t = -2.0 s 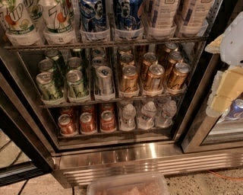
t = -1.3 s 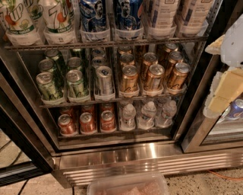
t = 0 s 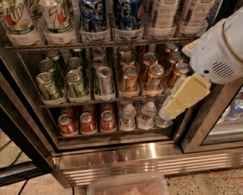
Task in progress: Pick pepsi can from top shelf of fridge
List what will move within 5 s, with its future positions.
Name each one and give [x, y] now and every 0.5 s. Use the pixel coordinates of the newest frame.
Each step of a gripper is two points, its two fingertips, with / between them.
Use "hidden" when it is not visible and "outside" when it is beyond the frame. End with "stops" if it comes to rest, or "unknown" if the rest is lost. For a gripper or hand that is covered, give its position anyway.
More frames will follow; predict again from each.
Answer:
robot gripper with yellow fingers: [163, 116]/[183, 50] [134, 130]/[164, 57] [111, 119]/[151, 49] [95, 101]/[146, 40] [92, 90]/[148, 38] [88, 79]/[150, 37] [81, 72]/[150, 35] [70, 59]/[138, 20] [58, 46]/[127, 6] [60, 37]/[123, 3] [59, 32]/[118, 4]

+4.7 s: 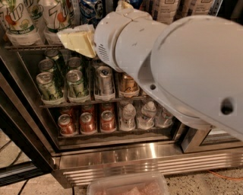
robot gripper with yellow fingers: [59, 34]/[121, 2] [59, 31]/[116, 5] [62, 33]/[111, 11] [66, 36]/[106, 20] [65, 36]/[103, 20] [63, 35]/[104, 18] [63, 32]/[106, 17] [65, 29]/[110, 13] [70, 25]/[111, 12] [75, 22]/[111, 10] [76, 19]/[110, 8]

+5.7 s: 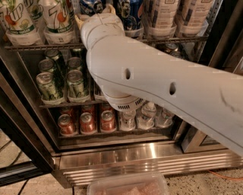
blue Pepsi can: [93, 18] [93, 18] [94, 17] [94, 14] [96, 8] [99, 7] [106, 13] [116, 25] [126, 39] [127, 50] [128, 53]
robot gripper with yellow fingers: [76, 16]/[109, 5] [76, 16]/[108, 5] [76, 14]/[108, 4] [76, 9]/[108, 2] [78, 1]/[109, 0] [78, 0]/[110, 0] [86, 8]/[117, 3] [97, 22]/[127, 12] [107, 40]/[137, 30] [109, 52]/[138, 42] [111, 56]/[139, 46]

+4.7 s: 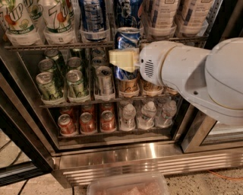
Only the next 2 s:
blue Pepsi can: [128, 54] [126, 57] [125, 73] [121, 89] [109, 101]
robot gripper with yellow fingers: [110, 56]/[139, 46] [109, 60]/[138, 50] [108, 77]/[136, 64] [104, 94]/[131, 77] [92, 107]/[118, 86]

